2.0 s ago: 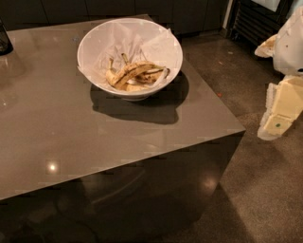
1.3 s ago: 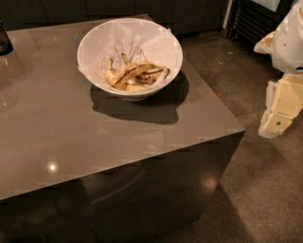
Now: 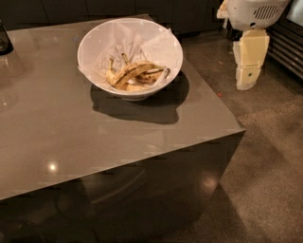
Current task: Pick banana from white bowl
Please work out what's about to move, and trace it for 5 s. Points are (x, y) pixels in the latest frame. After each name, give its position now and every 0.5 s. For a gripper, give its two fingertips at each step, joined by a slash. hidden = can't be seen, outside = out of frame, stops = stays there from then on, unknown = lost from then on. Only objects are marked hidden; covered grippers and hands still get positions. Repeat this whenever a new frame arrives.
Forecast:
robot gripper: (243, 87)/(219, 16) (227, 76)/(202, 10) (211, 64)/(184, 4) (197, 57)/(170, 0) (187, 56)/(160, 0) (178, 56)/(150, 2) (170, 56)/(141, 6) (165, 59)/(136, 11) (160, 62)/(133, 18) (152, 67)/(134, 30) (149, 70)/(134, 39)

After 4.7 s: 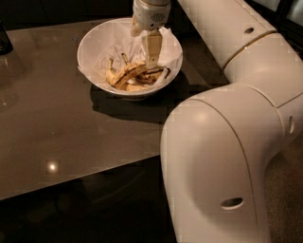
brown-spotted banana: (134, 71) (134, 71) (134, 71) (134, 71) (134, 71) (134, 71) (134, 71) (134, 71) (136, 66) (137, 62) (136, 60)
robot gripper: (151, 68)/(134, 35) (148, 71)/(134, 41) (147, 75)/(134, 47) (145, 78)/(133, 52) (143, 81)/(132, 56) (142, 79)/(133, 62) (142, 75)/(136, 64) (143, 75)/(138, 64) (146, 69)/(141, 57) (148, 64)/(142, 52) (147, 63)/(140, 50)

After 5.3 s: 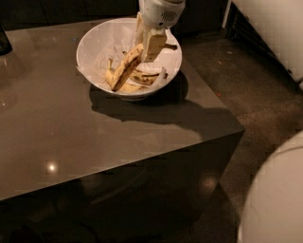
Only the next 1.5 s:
brown-spotted banana: (135, 59) (135, 62) (135, 65) (134, 67)
robot gripper: (147, 62)/(139, 49) (147, 65)/(139, 51) (148, 68)/(138, 54) (148, 70)/(138, 55)

